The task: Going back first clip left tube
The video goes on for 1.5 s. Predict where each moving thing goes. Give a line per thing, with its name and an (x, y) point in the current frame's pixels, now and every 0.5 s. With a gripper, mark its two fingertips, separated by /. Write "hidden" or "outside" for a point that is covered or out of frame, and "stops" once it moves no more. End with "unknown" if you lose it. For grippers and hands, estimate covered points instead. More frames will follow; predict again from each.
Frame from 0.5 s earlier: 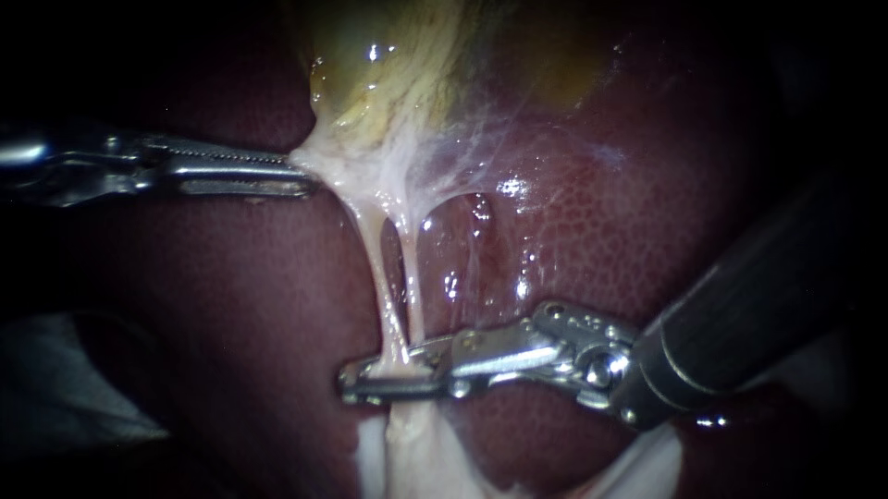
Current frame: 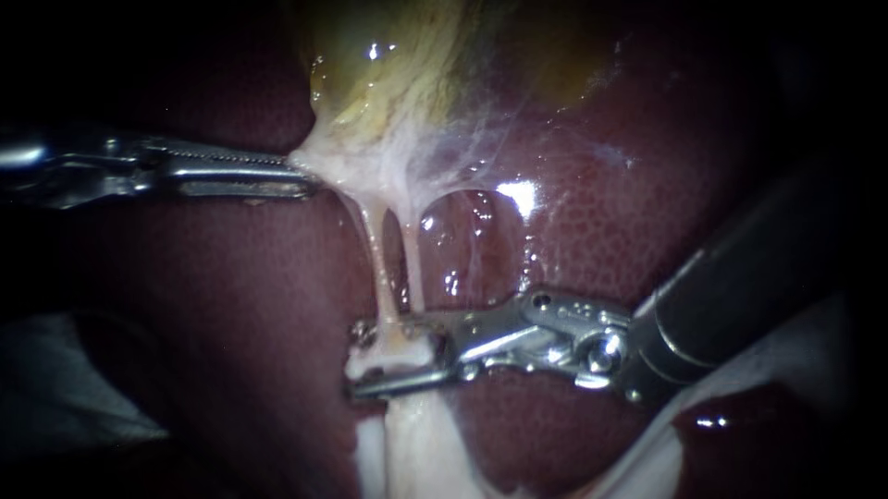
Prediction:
right gripper: (354, 330)/(350, 390) (405, 281)/(394, 355) (511, 240)/(504, 328) (554, 237)/(549, 326)

